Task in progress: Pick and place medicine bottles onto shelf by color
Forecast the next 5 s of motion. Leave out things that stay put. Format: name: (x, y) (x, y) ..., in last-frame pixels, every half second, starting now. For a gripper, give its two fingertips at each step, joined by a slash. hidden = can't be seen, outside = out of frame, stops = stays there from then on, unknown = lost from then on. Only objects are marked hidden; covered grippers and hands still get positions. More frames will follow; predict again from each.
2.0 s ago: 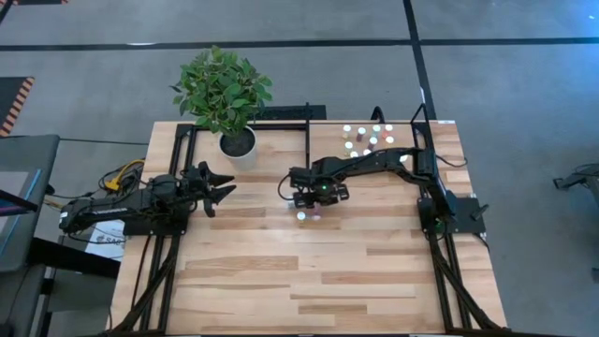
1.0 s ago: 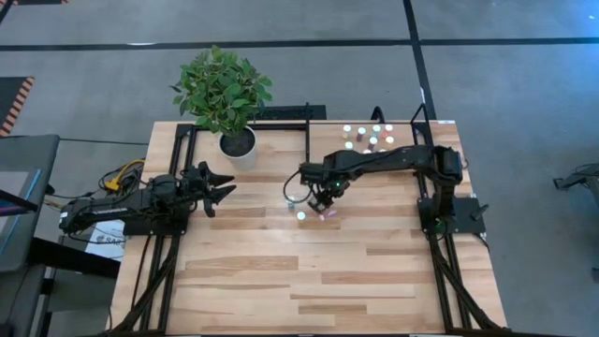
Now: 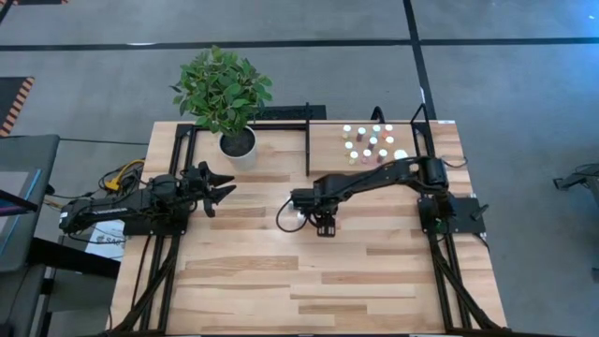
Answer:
robot's right gripper: (324, 221)/(324, 208) (328, 223)/(328, 210) (326, 218)/(328, 207) (324, 213)/(326, 207) (318, 193)/(322, 189) (335, 161)/(341, 159) (341, 167)/(347, 167) (333, 179)/(339, 178) (332, 190)/(338, 189) stops

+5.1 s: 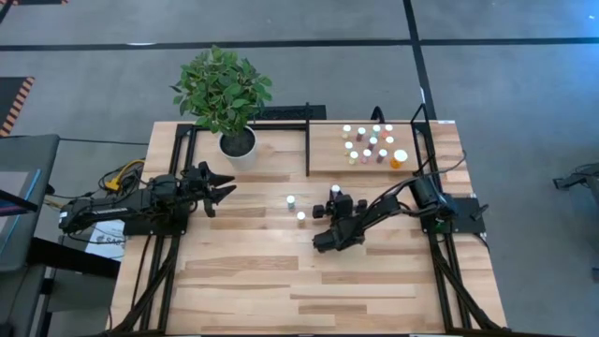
robot's right gripper: (330, 189)/(335, 188) (326, 194)/(338, 193) (328, 202)/(340, 201) (337, 205)/(350, 207) (339, 198)/(349, 208) (336, 187)/(342, 199) (334, 183)/(338, 196) (331, 187)/(335, 199) stops

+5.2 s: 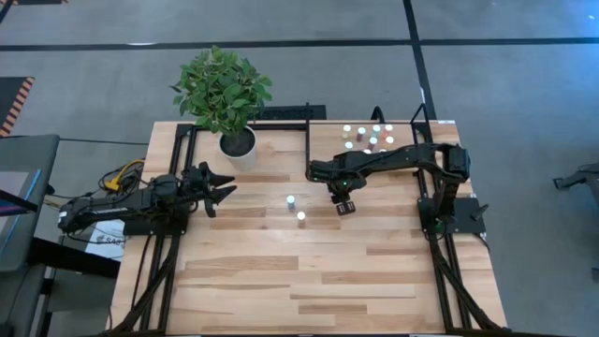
robot's right gripper: (331, 191)/(334, 198) (333, 182)/(336, 189) (334, 167)/(335, 175) (337, 152)/(339, 160) (336, 141)/(341, 148) (331, 135)/(338, 140) (327, 139)/(333, 144) (326, 138)/(332, 143) (330, 137)/(334, 143) (328, 134)/(331, 141) (330, 130)/(333, 136)

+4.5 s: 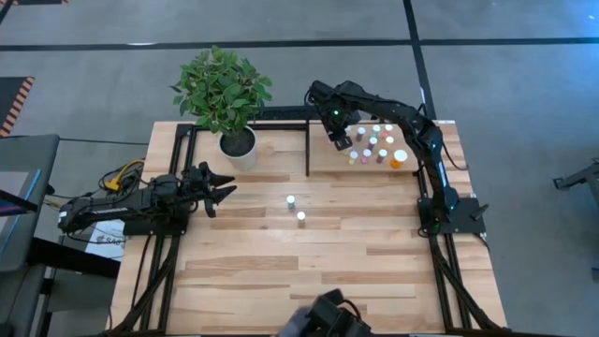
robot's right gripper: (328, 134)/(331, 141) (330, 130)/(333, 136) (328, 130)/(332, 138) (327, 129)/(332, 139) (329, 123)/(336, 135) (324, 130)/(334, 141) (312, 160)/(324, 171) (304, 188)/(319, 194) (295, 220)/(310, 220) (293, 214)/(308, 211) (291, 217)/(306, 215)

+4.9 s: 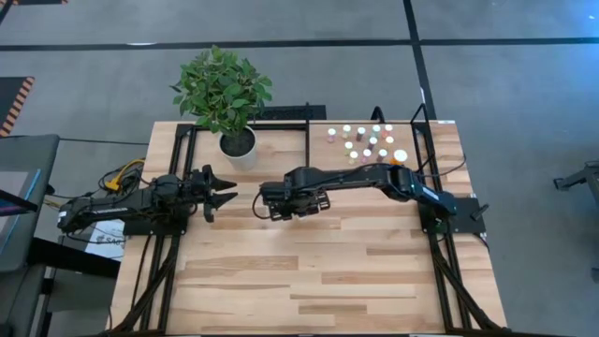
yellow medicine bottle with white cap: (301, 219) (301, 219) (301, 219) (301, 219) (302, 217) (310, 201) (325, 166) (330, 156) (334, 148) stops
robot's right gripper: (292, 216)/(306, 213) (295, 216)/(309, 212) (297, 220)/(310, 216) (294, 220)/(308, 216) (297, 219)/(304, 217) (304, 200)/(312, 199) (321, 163)/(329, 165) (328, 152)/(335, 155) (332, 144)/(338, 149) stops

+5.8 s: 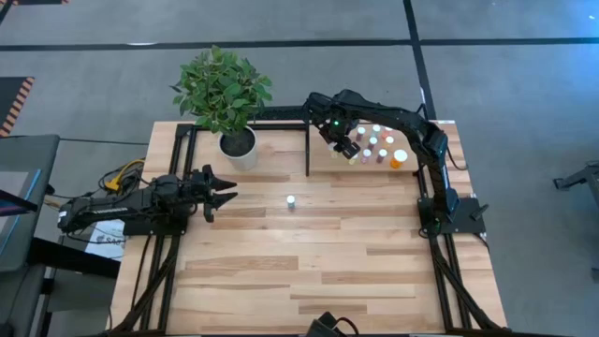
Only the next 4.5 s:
robot's right gripper: (329, 144)/(336, 151) (331, 147)/(339, 154) (334, 147)/(343, 154) (331, 141)/(343, 149) (324, 160)/(335, 166) (306, 180)/(316, 185) (287, 210)/(297, 211) (282, 206)/(298, 203) (282, 195)/(299, 193) (283, 204)/(299, 202)

